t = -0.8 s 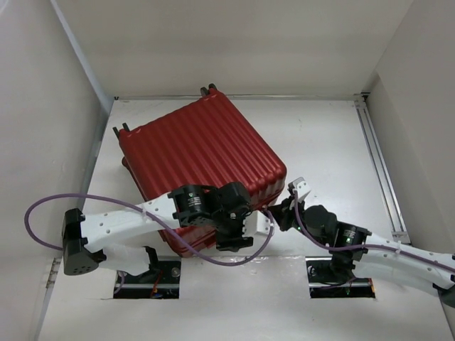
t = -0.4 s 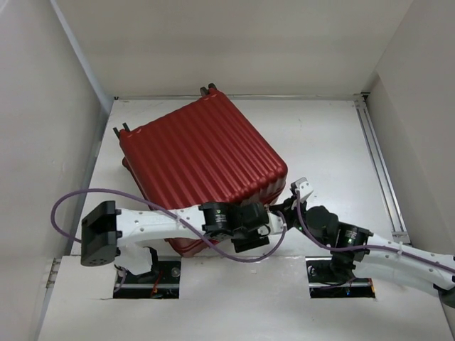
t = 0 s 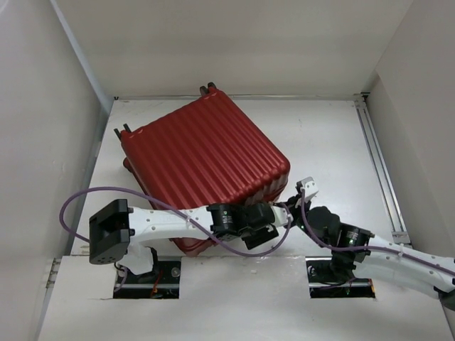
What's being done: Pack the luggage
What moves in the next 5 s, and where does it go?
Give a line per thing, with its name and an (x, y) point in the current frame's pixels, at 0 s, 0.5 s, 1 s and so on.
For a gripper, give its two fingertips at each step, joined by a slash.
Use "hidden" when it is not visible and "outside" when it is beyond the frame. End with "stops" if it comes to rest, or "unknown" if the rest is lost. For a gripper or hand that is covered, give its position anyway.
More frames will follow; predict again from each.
red hard-shell suitcase: (204, 167) (205, 166) (213, 158) (212, 155) (210, 151) (210, 152) (208, 157) (197, 158) (180, 156) (183, 157) (185, 156)
robot's left gripper: (252, 223)/(258, 237) (254, 231)/(254, 232) (226, 247)/(226, 248) (224, 240)/(223, 244) (244, 216)/(247, 233) (247, 217)/(248, 219) (239, 225)/(239, 229) (222, 228)/(221, 233) (210, 225)/(208, 230) (242, 137)/(254, 158) (87, 130)/(99, 127)
robot's right gripper: (274, 204)/(274, 204) (277, 203)/(277, 203) (296, 193)/(296, 193) (291, 182)/(291, 182) (291, 181)/(291, 181) (291, 182)/(291, 182) (290, 182)/(290, 182) (270, 174)/(270, 174) (254, 162)/(254, 162) (259, 153)/(259, 153) (260, 153)/(260, 153)

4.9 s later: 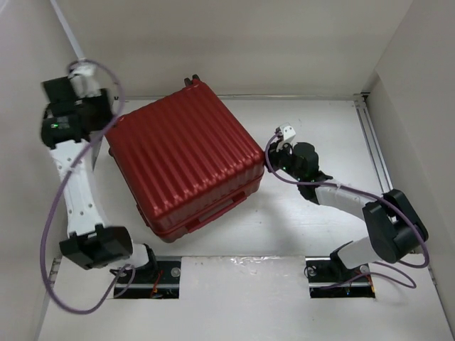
red hard-shell suitcase: (185, 156) (187, 156) (217, 138) (241, 130) (249, 126) (267, 126) (278, 128) (278, 127) (266, 126) (260, 124) (260, 124)
robot's left gripper: (104, 118)/(117, 117) (109, 174)/(116, 172) (154, 123)/(160, 124) (175, 124)/(179, 125) (181, 135)/(184, 136) (199, 146)/(202, 147) (210, 151)/(212, 152) (209, 155)/(214, 156) (186, 140)/(193, 142) (156, 133)/(166, 132) (153, 131)/(164, 130)
robot's right gripper: (260, 153)/(260, 153) (261, 154)/(261, 154) (270, 168)/(270, 168) (282, 172)/(282, 172) (296, 158)/(296, 158) (324, 146)/(337, 145) (339, 114)/(351, 113) (328, 116)/(338, 115) (317, 114)/(326, 114) (307, 107)/(316, 106) (366, 104)/(399, 100)

